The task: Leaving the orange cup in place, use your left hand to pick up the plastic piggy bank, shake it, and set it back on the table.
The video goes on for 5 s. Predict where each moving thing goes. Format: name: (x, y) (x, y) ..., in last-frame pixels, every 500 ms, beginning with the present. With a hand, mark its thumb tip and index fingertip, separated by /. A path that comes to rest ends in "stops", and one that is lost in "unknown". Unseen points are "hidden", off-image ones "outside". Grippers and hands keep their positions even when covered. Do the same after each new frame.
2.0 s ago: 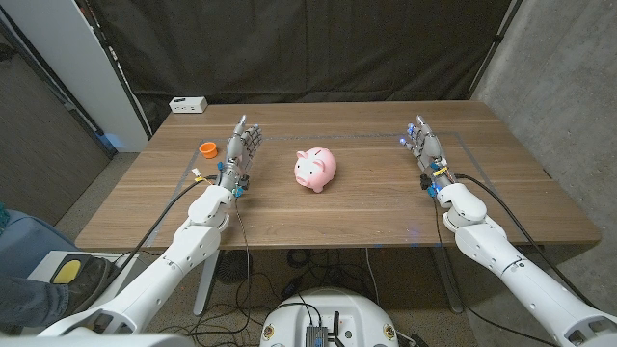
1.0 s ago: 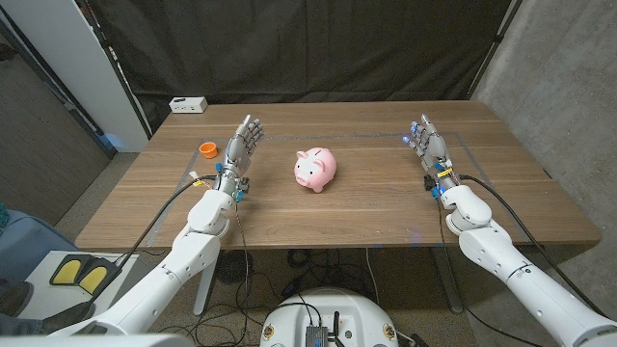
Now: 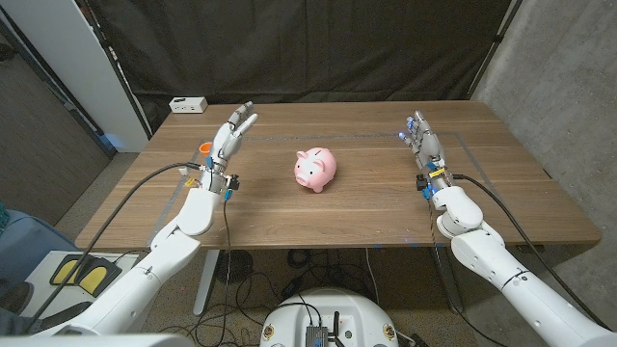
left hand: (255, 116)/(251, 103) (266, 122)/(256, 102) (277, 129)/(263, 102) (288, 134)/(273, 105) (299, 141)/(284, 108) (306, 149)/(295, 113) (314, 158)/(306, 118) (320, 166)/(314, 124) (320, 173)/(319, 129) (317, 179)/(323, 134) (316, 184)/(325, 139)

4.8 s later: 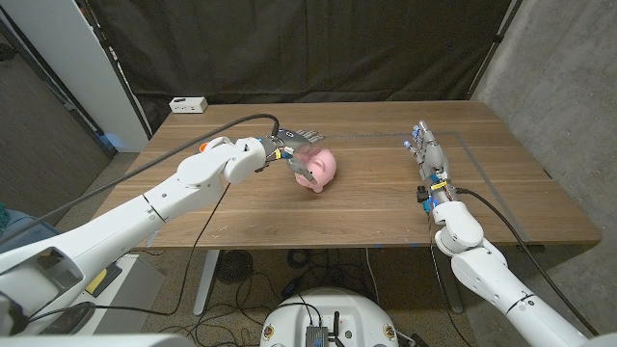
pink plastic piggy bank: (315, 169) (315, 169) (315, 169) (315, 169) (318, 167) (321, 166) (325, 166) (321, 160) (317, 154) (313, 148) (313, 141)
left hand: (315, 183)/(324, 138) (317, 186)/(326, 141) (319, 188)/(328, 145) (319, 186)/(329, 146) (320, 183)/(331, 145) (324, 183)/(334, 145) (328, 183)/(337, 145) (327, 176)/(334, 139) (325, 168)/(330, 132) (324, 160)/(327, 126) (323, 154)/(324, 117)
right hand: (422, 121)/(415, 128) (422, 124)/(416, 131) (422, 126)/(416, 133) (423, 128)/(417, 136) (426, 131)/(420, 138) (429, 132)/(422, 140) (432, 133)/(424, 142) stops

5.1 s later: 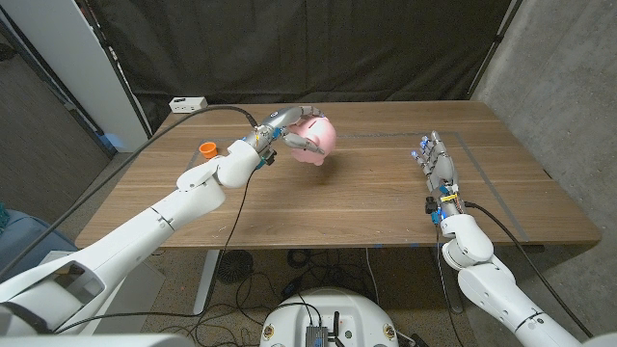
pink plastic piggy bank: (312, 140) (294, 118) (228, 109) (199, 100) (223, 91) (247, 82) (325, 103) (330, 132) (314, 122) (284, 105) (228, 101)
left hand: (323, 152)/(323, 115) (306, 129)/(296, 91) (233, 114)/(213, 84) (200, 102)/(174, 75) (226, 95)/(200, 63) (252, 88)/(227, 52) (335, 118)/(327, 71) (342, 152)/(346, 108) (325, 141)/(330, 98) (297, 121)/(284, 75) (233, 107)/(211, 72)

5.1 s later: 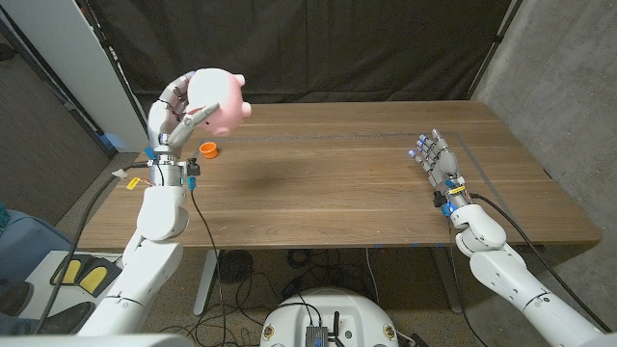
pink plastic piggy bank: (216, 101) (162, 118) (165, 112) (213, 103) (284, 102) (298, 119) (296, 123) (295, 127) (293, 132) (293, 137) (295, 140)
left hand: (218, 105)/(195, 72) (148, 119)/(129, 118) (156, 111)/(133, 111) (215, 103)/(189, 89) (300, 109)/(277, 72) (316, 133)/(305, 90) (312, 142)/(308, 97) (311, 144)/(307, 102) (310, 146)/(304, 107) (310, 146)/(301, 112) (312, 147)/(301, 115)

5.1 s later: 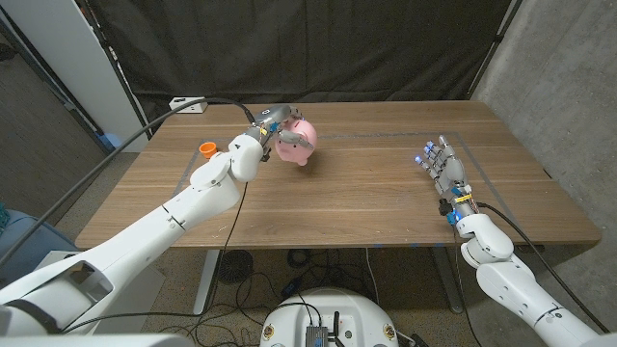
left hand: (312, 147)/(301, 116) (312, 148)/(303, 120) (313, 149)/(304, 123) (314, 152)/(305, 127) (315, 153)/(306, 129) (315, 153)/(307, 129) (314, 149)/(307, 127) (315, 146)/(309, 127) (317, 145)/(311, 127) (319, 143)/(311, 122) (320, 136)/(306, 116)

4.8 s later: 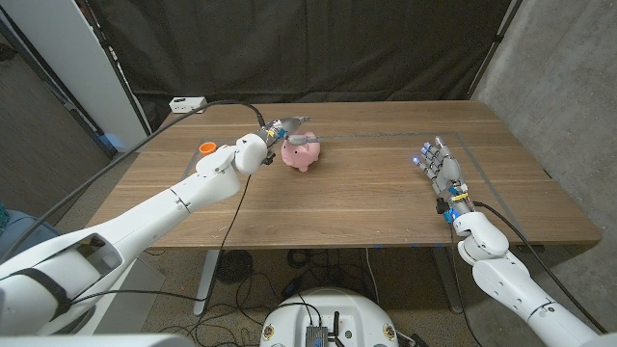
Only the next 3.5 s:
left hand: (319, 140)/(309, 119) (320, 129)/(302, 113) (309, 122)/(293, 111) (299, 116)/(283, 109) (283, 114)/(272, 109) (268, 113)/(261, 110) (251, 115)/(252, 116) (237, 119)/(246, 124)
right hand: (438, 138)/(427, 145) (439, 135)/(427, 142) (438, 133)/(426, 138) (437, 130)/(425, 135) (436, 128)/(425, 132) (435, 125)/(425, 129) (432, 125)/(423, 130) (429, 126)/(420, 132)

